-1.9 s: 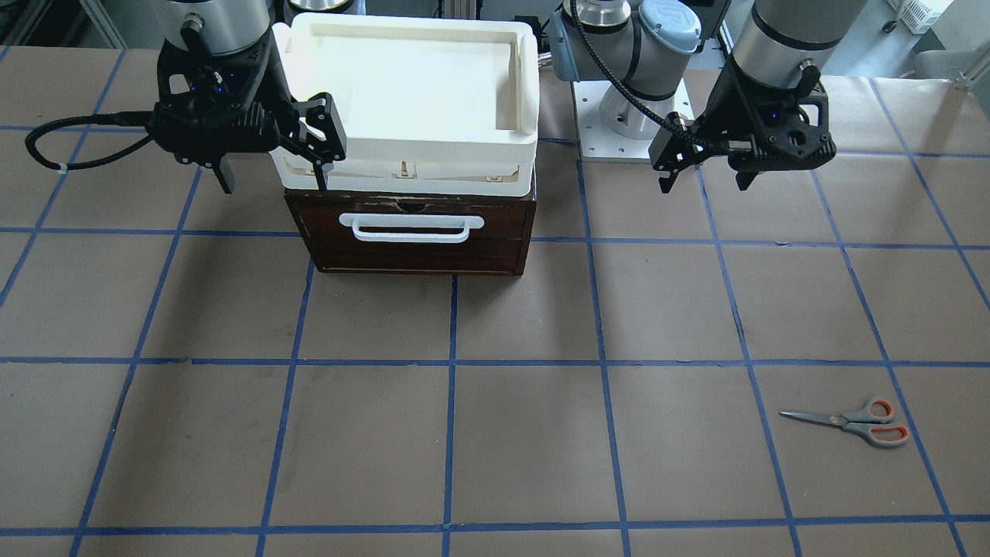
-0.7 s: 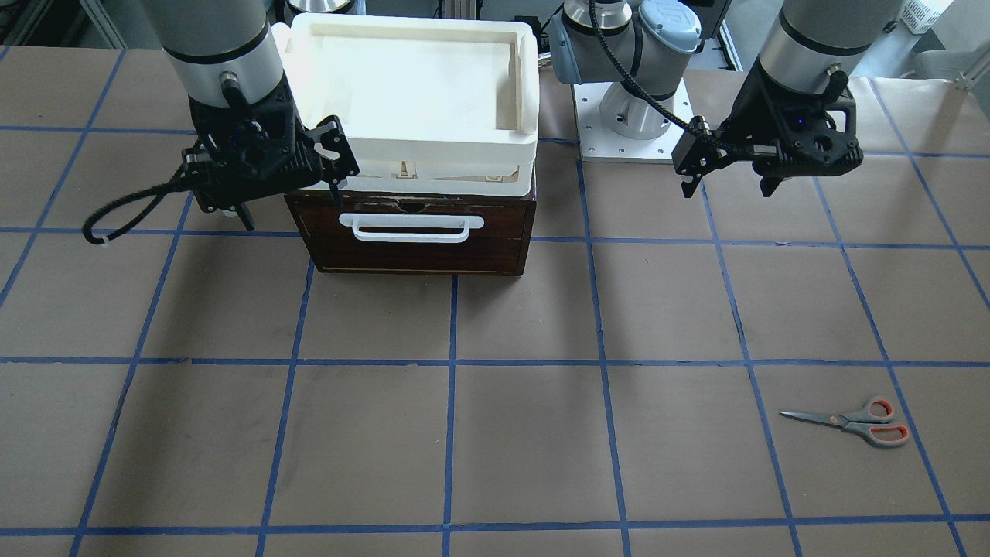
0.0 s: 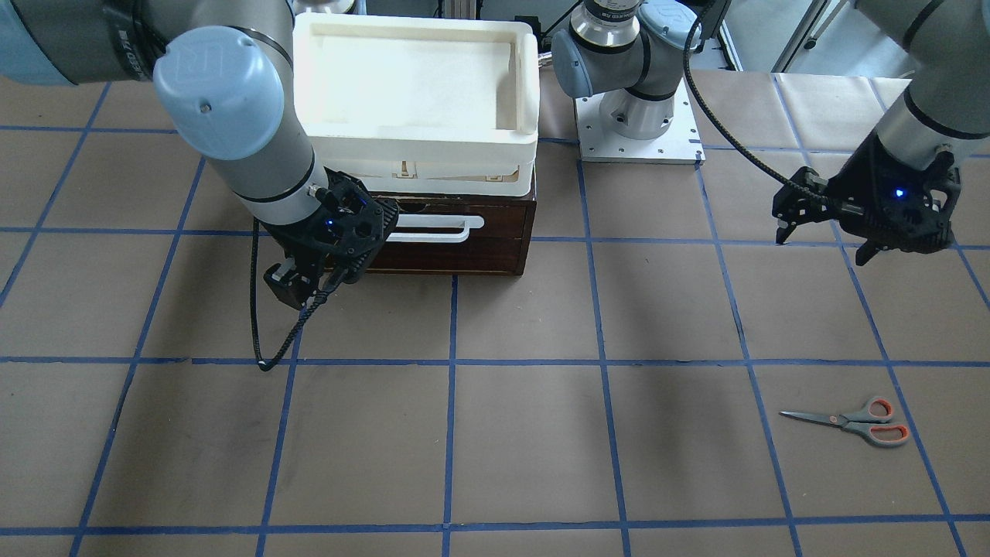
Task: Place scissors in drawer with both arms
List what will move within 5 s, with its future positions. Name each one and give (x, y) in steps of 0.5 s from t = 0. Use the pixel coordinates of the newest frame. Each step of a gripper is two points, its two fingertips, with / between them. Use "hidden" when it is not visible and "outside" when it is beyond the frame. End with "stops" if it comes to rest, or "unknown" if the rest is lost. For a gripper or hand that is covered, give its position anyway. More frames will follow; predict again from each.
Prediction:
robot's left gripper: (850, 258)/(777, 239) (879, 317)/(816, 280) (895, 364)/(842, 317) (890, 415)/(847, 363) (871, 432)/(842, 378) (865, 447)/(842, 393) (857, 450)/(835, 397) (856, 453)/(837, 403) (850, 444)/(840, 416) (853, 440)/(845, 419) (839, 435)/(833, 413)
robot's right gripper: (360, 236)/(319, 293) (368, 234)/(346, 294) (376, 214)/(360, 275) (377, 209)/(364, 270) (383, 226)/(381, 286) (390, 230)/(389, 290) (400, 228)/(400, 287) (405, 229)/(406, 287) (407, 233)/(407, 291) (409, 238)/(410, 295) (413, 249)/(415, 306)

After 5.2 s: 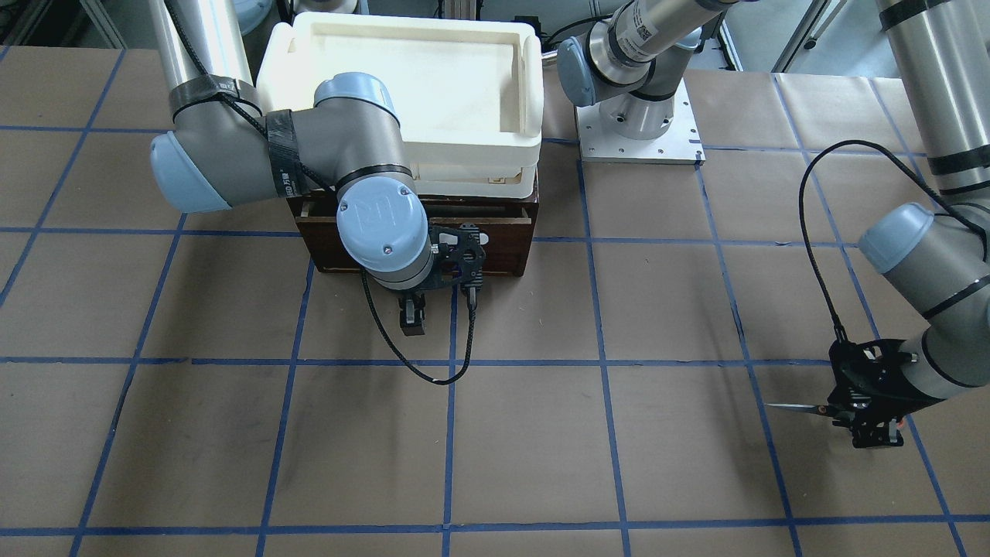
scissors with orange and grey handles: (845, 410) (814, 383) (782, 361) (750, 350) (723, 342) (703, 337) (683, 333) (668, 327) (654, 323) (648, 322) (643, 321)
wooden drawer with white handle: (415, 200) (414, 206) (412, 218) (410, 239) (408, 255) (407, 264) (407, 274) stops
robot's left gripper: (832, 427)/(826, 404) (805, 399)/(799, 376) (774, 368)/(767, 344) (740, 358)/(733, 333) (724, 357)/(717, 333) (712, 356)/(705, 332) (676, 348)/(672, 323) (663, 343)/(660, 319) (649, 339)/(646, 315) (641, 337)/(639, 313) (640, 336)/(638, 312)
robot's right gripper: (414, 254)/(416, 311) (414, 264)/(416, 322) (409, 284)/(410, 343) (403, 308)/(403, 369) (401, 337)/(402, 399) (402, 353)/(404, 416) (403, 358)/(405, 421) (404, 364)/(406, 428) (404, 364)/(406, 428) (403, 351)/(403, 417) (400, 341)/(397, 408)

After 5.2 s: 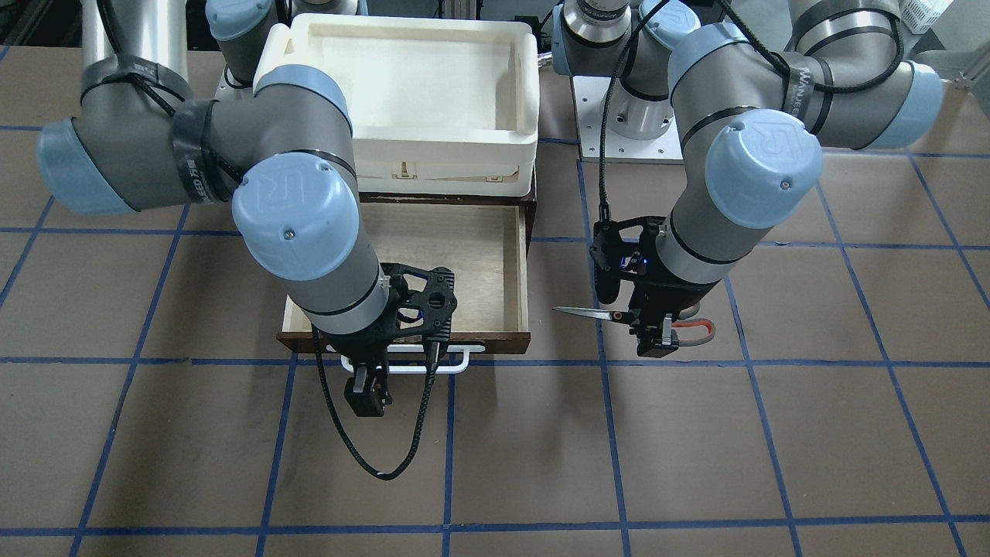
scissors with orange and grey handles: (640, 320) (584, 301) (525, 279) (497, 286) (470, 292) (444, 299) stops
robot's left gripper: (633, 334)/(632, 310) (585, 319)/(584, 295) (514, 294)/(515, 271) (461, 291)/(463, 269) (440, 297)/(444, 275) (437, 295)/(442, 271) (444, 297)/(445, 241) (511, 287)/(473, 235) (654, 269)/(582, 239) (720, 249)/(646, 237) (727, 224)/(656, 221)
robot's right gripper: (392, 328)/(384, 396) (356, 267)/(321, 333) (311, 226)/(259, 285) (289, 223)/(219, 271) (294, 231)/(213, 262) (295, 239)/(210, 258) (289, 245)/(202, 257) stops

